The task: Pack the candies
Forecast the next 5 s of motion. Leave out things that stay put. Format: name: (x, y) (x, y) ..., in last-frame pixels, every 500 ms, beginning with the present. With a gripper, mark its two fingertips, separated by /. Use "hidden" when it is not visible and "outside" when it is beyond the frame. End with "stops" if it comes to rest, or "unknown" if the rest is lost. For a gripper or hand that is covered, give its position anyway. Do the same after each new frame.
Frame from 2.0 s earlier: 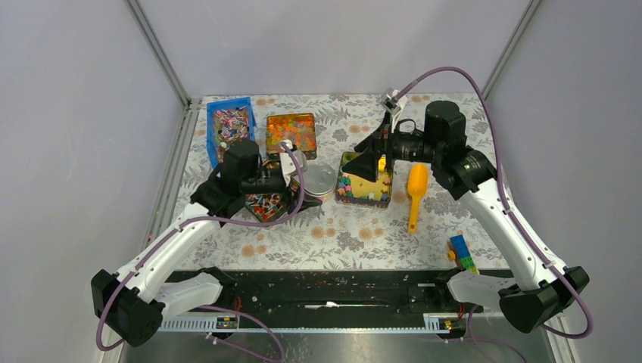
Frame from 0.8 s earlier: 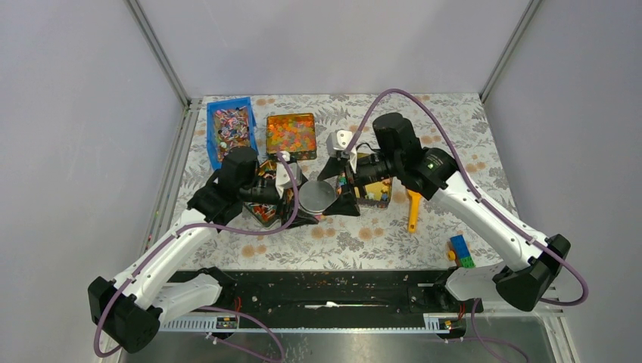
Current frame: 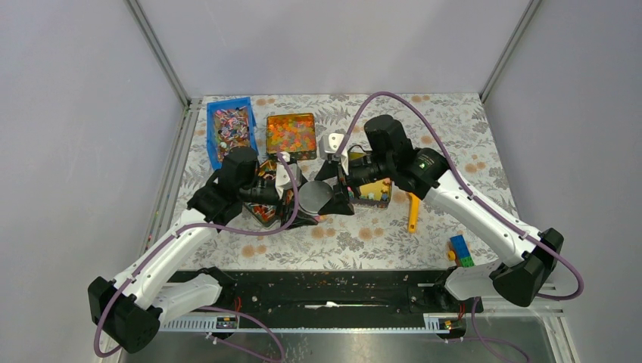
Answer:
robot's right gripper: (318, 211)/(315, 181) (313, 206)/(316, 176) (308, 202)/(318, 172) (319, 205)/(327, 172) (325, 212)/(321, 178) (324, 222)/(316, 189) (317, 223)/(311, 192) (314, 219)/(313, 187) (307, 213)/(312, 182) (311, 210)/(319, 178) (331, 214)/(334, 181)

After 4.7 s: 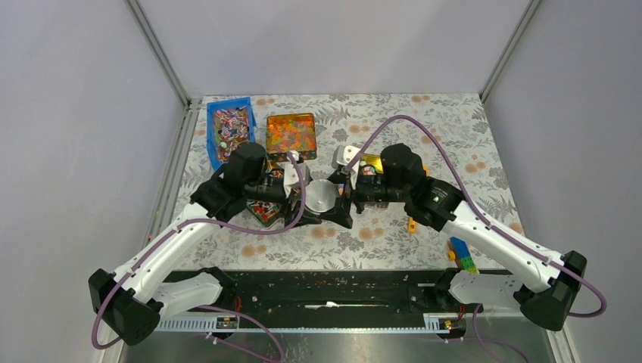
robot's left gripper: (322, 192)/(322, 219) (324, 200)/(320, 228) (326, 202)/(321, 230) (327, 201)/(321, 229) (330, 199)/(325, 226) (330, 194)/(328, 221) (329, 190)/(329, 216) (327, 184)/(330, 209) (326, 183)/(330, 208) (329, 186)/(328, 214) (331, 193)/(327, 222)
robot's right gripper: (319, 214)/(326, 181) (330, 218)/(327, 185) (326, 219)/(319, 186) (326, 218)/(318, 188) (327, 218)/(321, 187) (325, 212)/(324, 182) (318, 206)/(324, 177) (317, 199)/(329, 173) (318, 199)/(332, 171) (332, 220)/(339, 187) (329, 216)/(330, 181)

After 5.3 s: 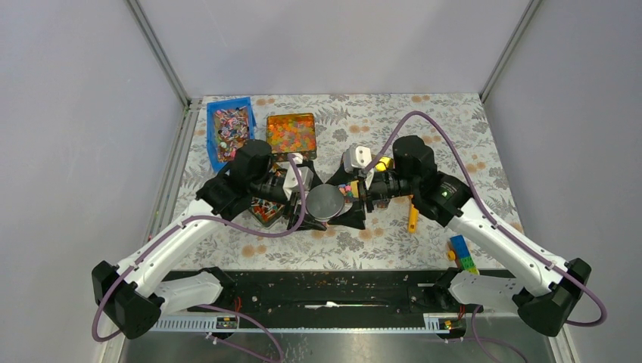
candy jar with silver lid: (325, 205) (326, 205) (328, 206) (325, 202) (324, 203) (323, 220) (322, 228) stops
robot's left gripper: (333, 198)/(328, 227) (333, 201)/(327, 229) (333, 201)/(329, 227) (330, 195)/(331, 219) (329, 195)/(334, 218) (327, 217)/(331, 239) (338, 225)/(340, 247) (338, 222)/(342, 247) (330, 225)/(336, 250) (318, 223)/(328, 247) (321, 209)/(332, 234)
robot's right gripper: (327, 220)/(325, 185) (326, 220)/(323, 188) (326, 219)/(326, 189) (323, 212)/(333, 186) (329, 211)/(346, 186) (341, 213)/(361, 190) (351, 213)/(373, 192) (352, 215)/(374, 195) (350, 216)/(372, 195) stops

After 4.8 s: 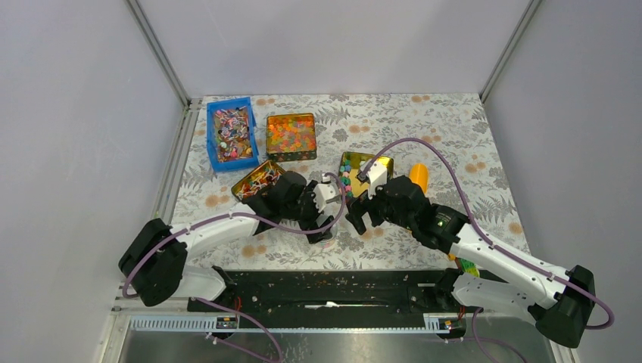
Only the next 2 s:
robot's left gripper: (321, 211)/(332, 235) (318, 193)/(332, 215) (262, 172)/(283, 180) (225, 171)/(252, 174) (224, 176)/(251, 180)
robot's right gripper: (346, 215)/(368, 195) (348, 211)/(371, 192) (374, 195)/(399, 185) (407, 199)/(434, 198) (407, 192)/(434, 189)

